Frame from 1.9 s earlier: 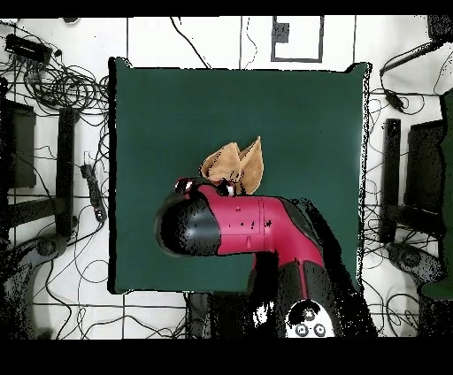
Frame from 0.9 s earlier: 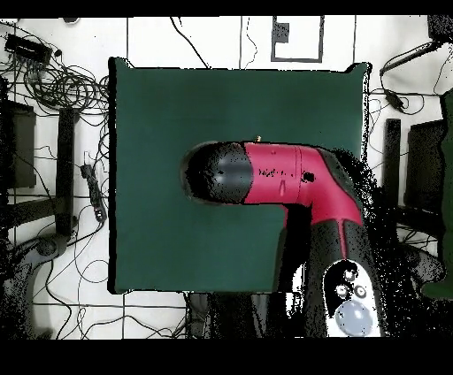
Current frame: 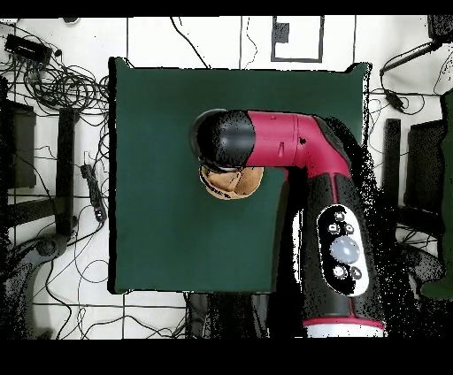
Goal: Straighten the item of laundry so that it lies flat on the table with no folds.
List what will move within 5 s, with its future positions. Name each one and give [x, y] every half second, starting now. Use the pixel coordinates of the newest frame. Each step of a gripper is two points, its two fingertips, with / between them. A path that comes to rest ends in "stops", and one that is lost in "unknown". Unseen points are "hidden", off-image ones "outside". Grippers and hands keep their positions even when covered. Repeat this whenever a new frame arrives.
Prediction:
gripper: [228, 135]/[245, 138] [214, 147]/[230, 150] [199, 156]/[215, 158] [202, 159]/[217, 161] [207, 170]/[221, 172] [203, 181]/[218, 183] [209, 184]/[217, 185] [216, 186]/[216, 186] [209, 184]/[223, 187] [205, 180]/[219, 184] [190, 180]/[204, 184]

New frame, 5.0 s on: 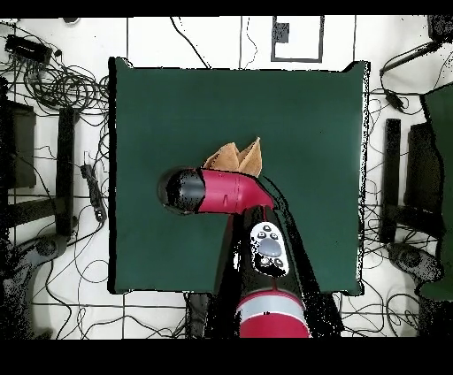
tan cloth: [231, 171] [229, 172] [226, 173] [218, 180] [185, 191] [175, 193] [181, 191] [184, 191] [183, 191] [180, 190] [175, 187]
gripper: [189, 180]/[203, 184] [190, 187]/[204, 191] [201, 195]/[201, 195] [194, 200]/[194, 200] [154, 206]/[154, 206] [152, 203]/[152, 203] [192, 197]/[192, 197] [195, 196]/[195, 196] [195, 196]/[195, 196] [192, 196]/[192, 196] [166, 189]/[166, 189]

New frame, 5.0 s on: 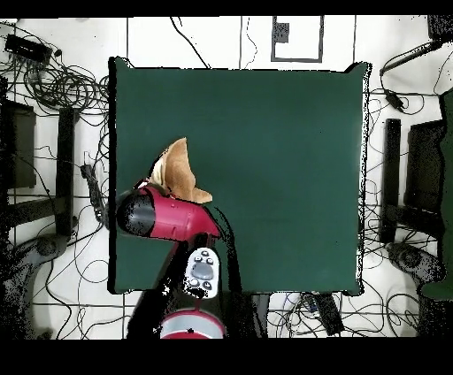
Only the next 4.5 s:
gripper: [166, 189]/[166, 189] [144, 181]/[144, 181] [135, 178]/[135, 178] [130, 176]/[138, 180] [133, 167]/[147, 174] [135, 168]/[148, 175] [127, 167]/[142, 175] [175, 155]/[188, 165] [213, 159]/[224, 171] [185, 158]/[197, 168]

